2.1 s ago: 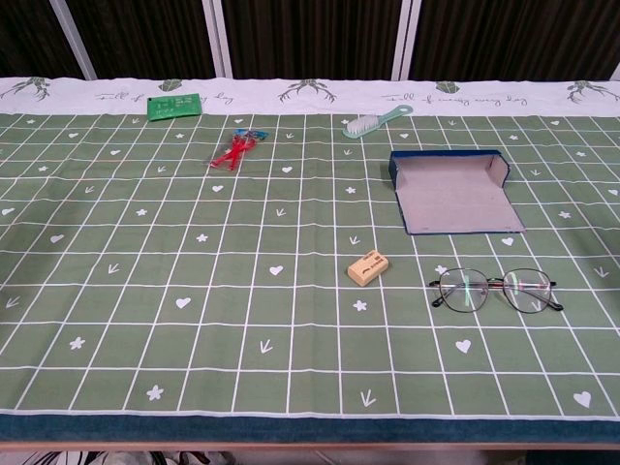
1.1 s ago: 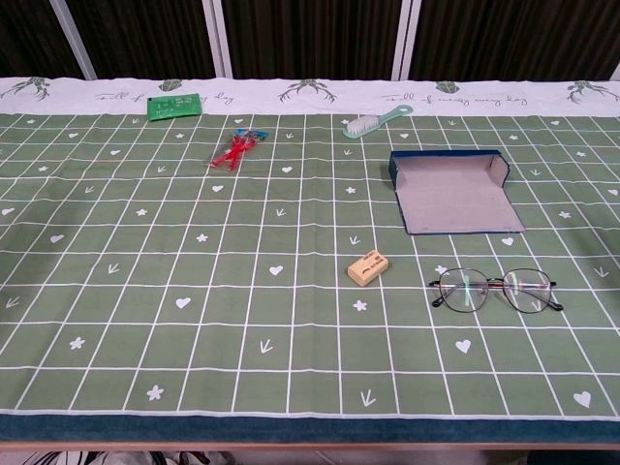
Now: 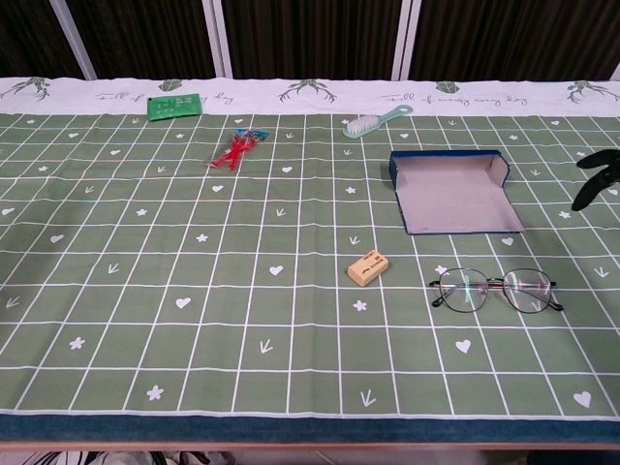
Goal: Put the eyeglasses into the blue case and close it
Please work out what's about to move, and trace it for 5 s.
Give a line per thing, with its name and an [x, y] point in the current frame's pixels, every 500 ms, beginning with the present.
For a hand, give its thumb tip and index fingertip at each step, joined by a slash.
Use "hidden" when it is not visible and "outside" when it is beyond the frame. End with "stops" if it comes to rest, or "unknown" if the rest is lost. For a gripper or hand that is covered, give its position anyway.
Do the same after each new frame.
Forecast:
black-framed eyeglasses: [496, 291] [496, 291] [496, 291] [496, 291] [496, 291] [497, 291] [493, 281] [487, 266] [468, 208] [459, 171] [464, 174]
right robot hand: [618, 281]/[574, 208] [541, 297]/[515, 249] [509, 285]/[497, 257] [499, 285]/[492, 265] [495, 285]/[493, 272] [494, 285]/[495, 277] [492, 277]/[494, 271] [488, 263]/[490, 257] [470, 203]/[472, 199] [459, 167]/[461, 162] [463, 171]/[465, 167]

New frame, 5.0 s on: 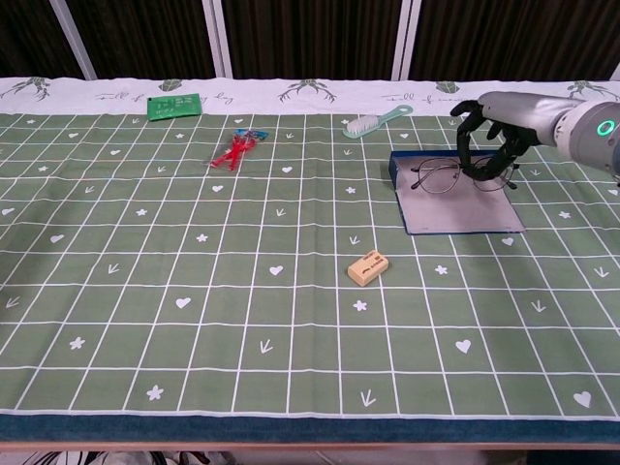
black-framed eyeglasses: [464, 174] [461, 177] [452, 177] [446, 177] stops
right robot hand: [463, 171]/[465, 167] [460, 173]/[463, 170] [451, 172]/[453, 169] [444, 172]/[447, 168] [445, 172]/[447, 168] [450, 172]/[441, 152] [464, 178]/[438, 134] [497, 199]/[466, 151] [487, 196]/[459, 163] [476, 201]/[450, 172] [473, 207]/[447, 179]

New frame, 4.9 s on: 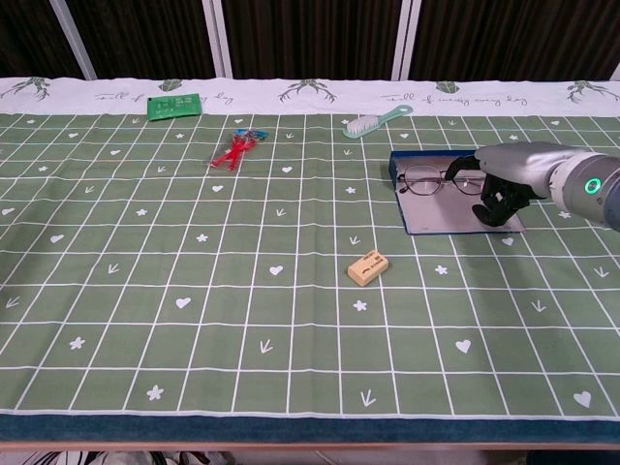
black-framed eyeglasses: [447, 180] [449, 179] [448, 176] [447, 171] stops
right robot hand: [473, 207]/[447, 179] [474, 205]/[449, 178] [468, 201]/[444, 174] [468, 195]/[446, 171] [469, 197]/[448, 165] [472, 216]/[447, 149] [480, 237]/[453, 170] [474, 240]/[452, 186] [465, 238]/[447, 190] [462, 236]/[446, 193] [460, 226]/[446, 194]

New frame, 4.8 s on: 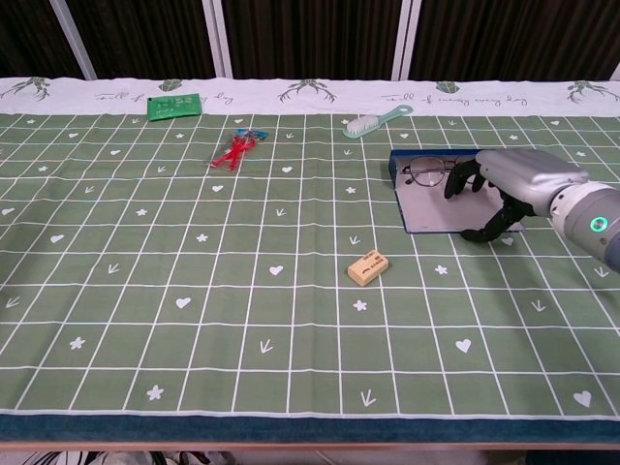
blue glasses case: [453, 190] [453, 178] [452, 168] [452, 166] [452, 166] [450, 168] [449, 168] [449, 167] [449, 166] [453, 167] [450, 171]
right robot hand: [461, 233]/[447, 198] [460, 214]/[444, 188] [462, 189]/[449, 168] [462, 187]/[451, 172] [456, 192]/[450, 179] [451, 197]/[447, 185] [452, 194]/[447, 181] [455, 187]/[447, 175] [457, 176]/[449, 165] [451, 156]/[455, 149] [447, 158]/[452, 151]

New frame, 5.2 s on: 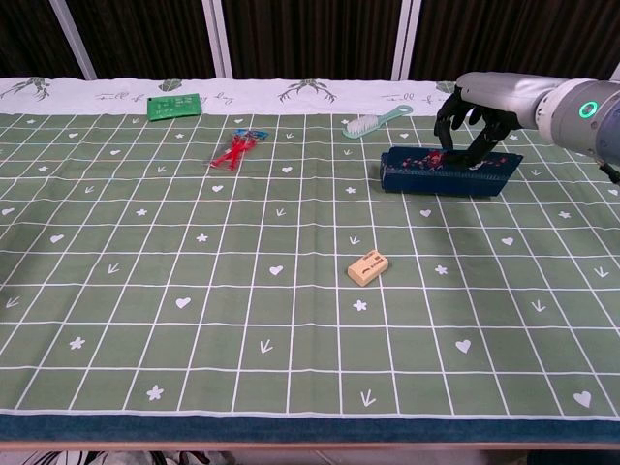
blue glasses case: [449, 171] [449, 168] [454, 164] [460, 162] [463, 156] [464, 150] [469, 142] [474, 142] [470, 149] stops
right robot hand: [445, 158]/[449, 150] [447, 151]/[450, 144] [451, 147]/[455, 140] [455, 146]/[458, 139] [457, 144]/[460, 137] [459, 133]/[463, 127] [464, 123]/[469, 116] [471, 124]/[474, 117] [475, 119]/[461, 105] [478, 149]/[464, 106] [477, 159]/[465, 119]

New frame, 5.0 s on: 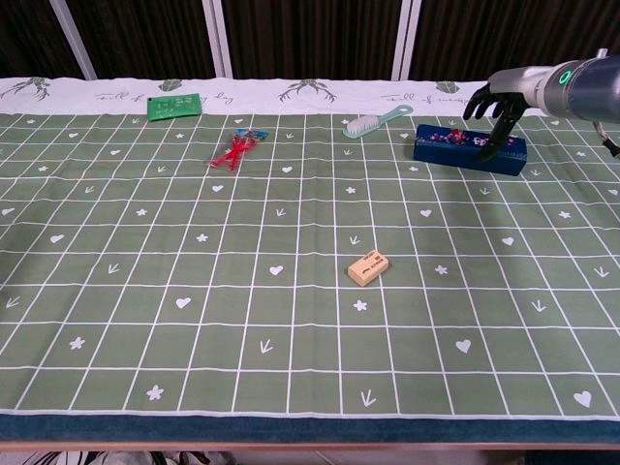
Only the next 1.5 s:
right robot hand: [477, 159]/[465, 119] [475, 156]/[464, 130] [473, 154]/[462, 132] [478, 158]/[461, 112]

